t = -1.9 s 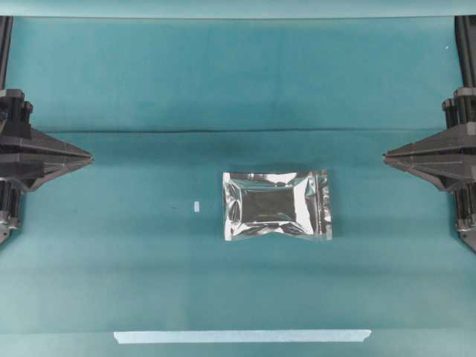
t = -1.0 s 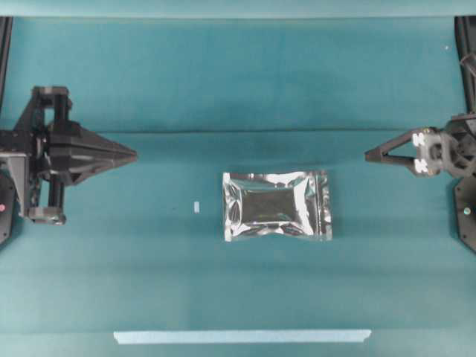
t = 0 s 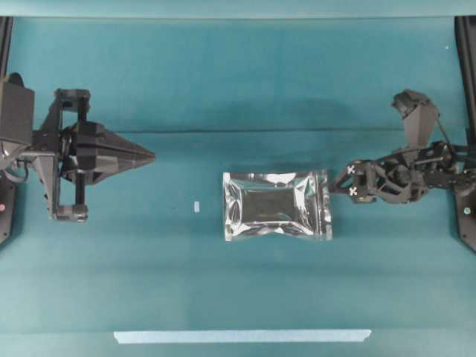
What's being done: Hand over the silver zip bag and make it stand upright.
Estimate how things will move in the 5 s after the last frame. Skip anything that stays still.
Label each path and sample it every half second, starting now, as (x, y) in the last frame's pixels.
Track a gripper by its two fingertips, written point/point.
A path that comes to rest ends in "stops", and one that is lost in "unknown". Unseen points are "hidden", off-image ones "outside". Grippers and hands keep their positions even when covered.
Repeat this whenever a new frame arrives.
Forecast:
silver zip bag: (277, 205) (277, 205) (277, 205) (277, 205) (277, 205) (279, 203) (283, 195) (278, 191) (266, 192) (257, 192) (255, 190)
robot's left gripper: (157, 155)/(157, 155) (157, 157)/(157, 157) (157, 157)/(157, 157) (157, 159)/(157, 159) (157, 159)/(157, 159) (157, 159)/(157, 159) (159, 156)/(159, 156) (158, 139)/(159, 164) (157, 126)/(161, 176) (156, 132)/(160, 180) (159, 138)/(163, 185)
robot's right gripper: (325, 186)/(352, 188) (320, 188)/(346, 193) (302, 196)/(330, 199) (299, 202)/(327, 204) (315, 210)/(317, 210) (316, 203)/(318, 203) (309, 186)/(311, 185) (304, 173)/(306, 170) (282, 181)/(282, 177) (263, 180)/(263, 175) (258, 179)/(257, 175)

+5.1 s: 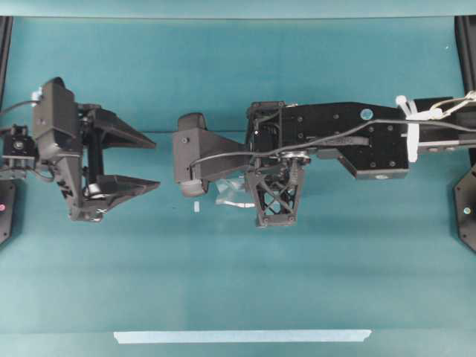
robot's left gripper: (161, 140)/(166, 186) (166, 144)/(172, 189) (167, 144)/(173, 190) (172, 150)/(178, 194) (185, 152)/(192, 195) (210, 154)/(217, 195) (212, 174)/(217, 215) (234, 174)/(241, 214) (249, 171)/(256, 206) (254, 181)/(257, 196) (253, 181)/(256, 195)

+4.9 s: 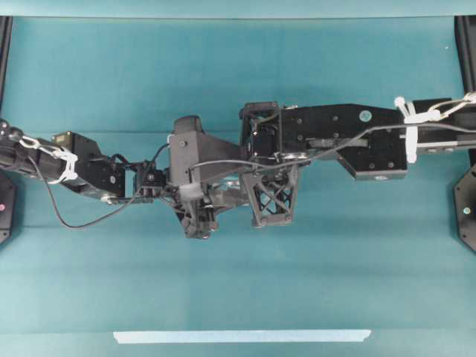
robot's left gripper: (254, 181)/(257, 196) (249, 183)/(252, 197) (249, 186)/(251, 199) (250, 194)/(252, 207) stops
robot's right gripper: (250, 179)/(249, 175) (247, 192)/(246, 160) (242, 193)/(246, 139) (271, 169)/(282, 118) (288, 169)/(298, 118) (302, 189)/(307, 137) (301, 195)/(306, 143) (299, 201)/(303, 150) stops

